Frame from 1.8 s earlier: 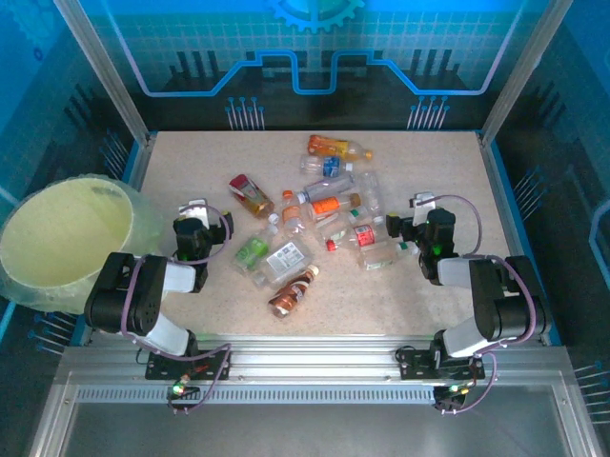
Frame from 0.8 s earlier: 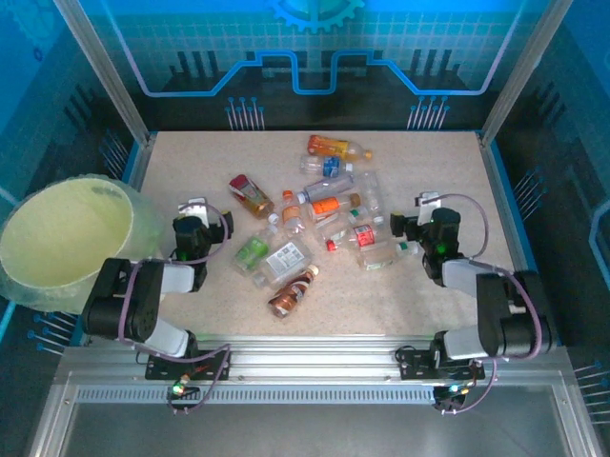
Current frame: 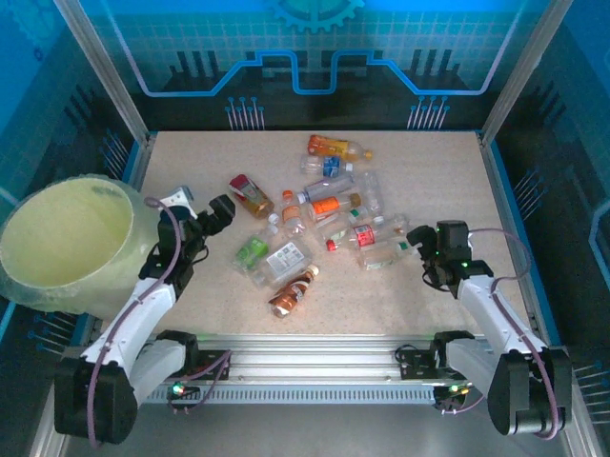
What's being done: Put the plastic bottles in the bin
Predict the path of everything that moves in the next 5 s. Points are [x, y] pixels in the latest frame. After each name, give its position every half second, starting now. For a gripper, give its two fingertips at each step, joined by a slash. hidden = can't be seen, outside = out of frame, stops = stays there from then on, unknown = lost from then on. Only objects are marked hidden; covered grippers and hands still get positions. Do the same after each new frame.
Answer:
clear bottle with green neck band: [385, 255] [385, 255] [385, 255] [387, 259] [382, 251] [360, 233] [343, 224] [334, 221] [266, 202] [154, 167] [121, 173]
robot's left gripper: [200, 213]/[226, 199] [220, 236]/[240, 220] [234, 241]/[255, 229] [252, 244]/[275, 237] [276, 238]/[300, 239] [315, 237]/[334, 251] [324, 241]/[340, 256] [329, 237]/[338, 245] [265, 214]/[282, 218] [143, 172]/[167, 168] [58, 186]/[80, 173]
robot's right gripper: [415, 237]/[431, 266] [409, 239]/[416, 268] [404, 239]/[411, 264] [405, 248]/[411, 264] [401, 234]/[408, 245] [362, 193]/[373, 198] [342, 192]/[354, 193] [329, 196]/[343, 197] [327, 189]/[359, 188] stops

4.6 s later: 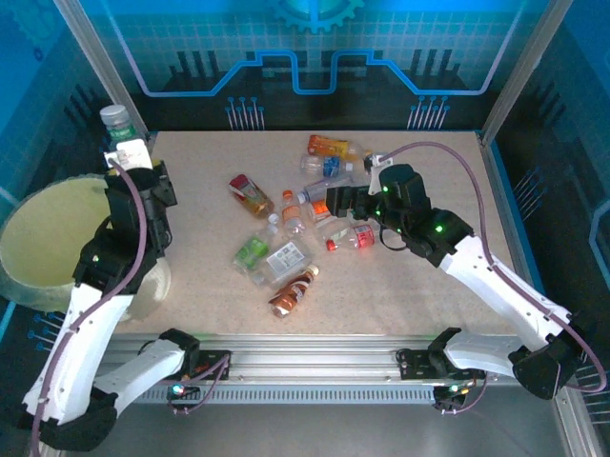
clear bottle with green neck band: [130, 160] [119, 176] [109, 192] [105, 204] [112, 202] [117, 212] hidden hidden hidden hidden hidden
clear bottle with red cap and label: [370, 234] [370, 234] [370, 234] [370, 234] [370, 234] [370, 234] [370, 234] [370, 234] [369, 235] [370, 242] [378, 252]
white bin with yellow-green liner: [84, 246] [85, 245] [87, 244] [91, 239] [95, 233] [98, 230] stops
robot's left gripper: [124, 169]/[150, 164] [54, 193]/[75, 179] [86, 216]/[101, 201] [112, 210]/[124, 194] [117, 213]/[132, 193] [115, 219]/[136, 192] [106, 216]/[133, 186] [124, 202]/[152, 181] [166, 189]/[185, 182] [182, 191]/[198, 186] [218, 192]/[234, 188]
robot's right gripper: [332, 192]/[366, 189] [328, 194]/[362, 190] [327, 197]/[361, 194] [329, 199]/[363, 195] [330, 201]/[365, 197] [362, 212]/[395, 221] [385, 213]/[410, 236] [392, 215]/[408, 245] [392, 219]/[404, 246] [390, 222]/[400, 244] [399, 230]/[409, 244]

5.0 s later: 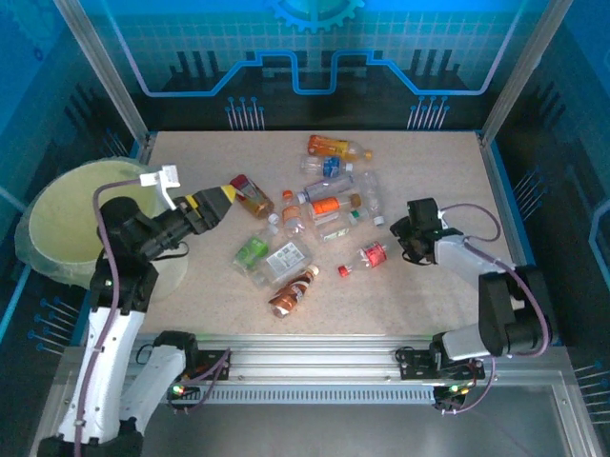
clear bottle with red cap and label: [378, 252] [368, 245] [345, 229] [328, 226] [315, 221] [263, 193] [211, 164] [162, 153] [118, 167] [74, 181] [93, 195]
robot's left gripper: [216, 192]/[233, 188] [285, 223]/[310, 230] [309, 227]/[333, 245] [329, 226]/[344, 239] [327, 224]/[339, 234] [290, 208]/[307, 216] [227, 169]/[250, 175] [140, 140]/[169, 138] [60, 164]/[85, 150] [69, 192]/[89, 178] [67, 189]/[92, 169]
robot's right gripper: [398, 230]/[409, 245] [380, 208]/[395, 216] [349, 188]/[365, 189] [326, 191]/[339, 189] [320, 190]/[340, 188] [336, 186]/[362, 183] [337, 194]/[366, 187] [333, 199]/[361, 189] stops

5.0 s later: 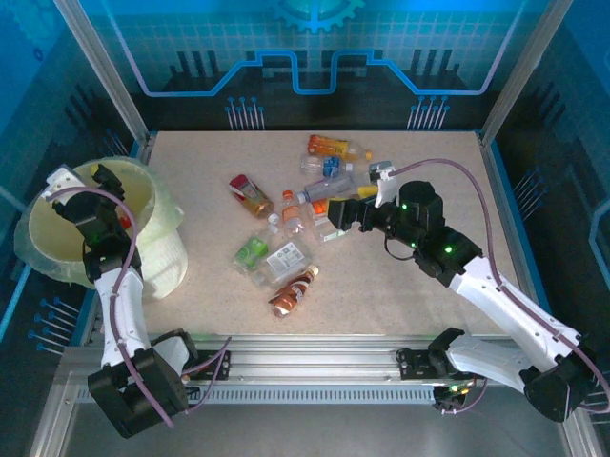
clear bottle with red cap and label: [93, 195] [114, 203] [122, 204] stops
bottle with bright green label: [254, 249] [254, 249] [254, 249] [254, 249] [254, 249] [254, 249] [252, 249] [249, 249] [247, 250] [245, 241] [245, 225]
robot's left gripper: [67, 189]/[92, 169] [73, 199]/[96, 174] [79, 187]/[104, 153] [156, 164]/[191, 143] [225, 192]/[263, 188] [234, 240]/[268, 242] [237, 245]/[268, 246] [233, 249]/[261, 247] [239, 251]/[260, 249] [241, 245]/[258, 242] [240, 225]/[256, 223]
robot's right gripper: [330, 200]/[359, 190] [337, 198]/[367, 190] [347, 199]/[378, 198] [359, 204]/[391, 209] [376, 211]/[406, 221] [378, 216]/[408, 226] [378, 217]/[409, 228] [377, 218]/[408, 228] [356, 220]/[387, 220] [331, 231]/[359, 219] [322, 232]/[349, 216]

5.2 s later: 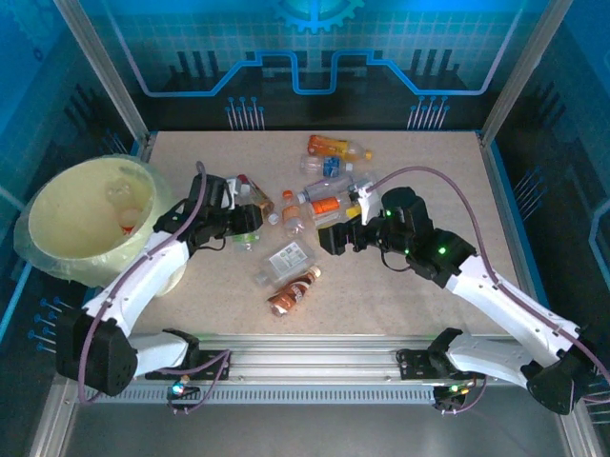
bottle with bright green label: [245, 218] [223, 179] [181, 148] [110, 150] [72, 180] [84, 200] [96, 220] hidden hidden [101, 227] [101, 227]
robot's left gripper: [242, 219]/[258, 217] [235, 177]/[250, 174] [177, 134]/[199, 131] [86, 143]/[111, 133] [46, 204]/[66, 189] [56, 234]/[75, 216] [55, 237]/[78, 215] [50, 223]/[77, 197] [108, 181]/[145, 156] [202, 167]/[238, 151] [235, 186]/[265, 168]
robot's right gripper: [319, 230]/[346, 213] [318, 226]/[345, 210] [318, 225]/[346, 209] [318, 224]/[346, 208] [316, 221]/[345, 205] [314, 219]/[343, 204] [315, 219]/[343, 203] [319, 216]/[350, 203] [330, 216]/[363, 207] [338, 219]/[371, 213] [348, 218]/[382, 213]

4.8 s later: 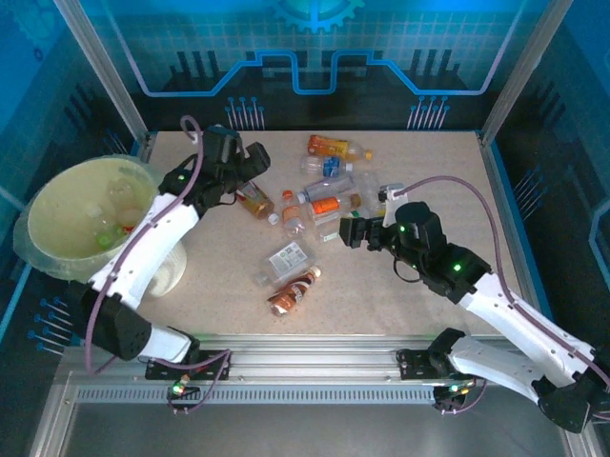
amber bottle with dark red label: [253, 197] [253, 197] [252, 196] [252, 197] [252, 197] [252, 189] [252, 180] [244, 169] [182, 151] [138, 157] [114, 178]
robot's left gripper: [227, 174]/[259, 157] [237, 199]/[265, 183] [233, 204]/[258, 190] [238, 202]/[257, 192] [242, 200]/[259, 191] [243, 202]/[259, 193] [243, 184]/[260, 175] [241, 167]/[258, 160] [184, 144]/[206, 138] [83, 154]/[113, 141] [61, 196]/[77, 174]
robot's right gripper: [345, 219]/[378, 213] [351, 219]/[385, 213] [358, 219]/[393, 215] [360, 223]/[394, 219] [360, 224]/[394, 220] [359, 224]/[393, 221] [340, 231]/[371, 222] [325, 223]/[353, 211] [325, 217]/[355, 206] [327, 215]/[358, 204] [330, 214]/[361, 203]

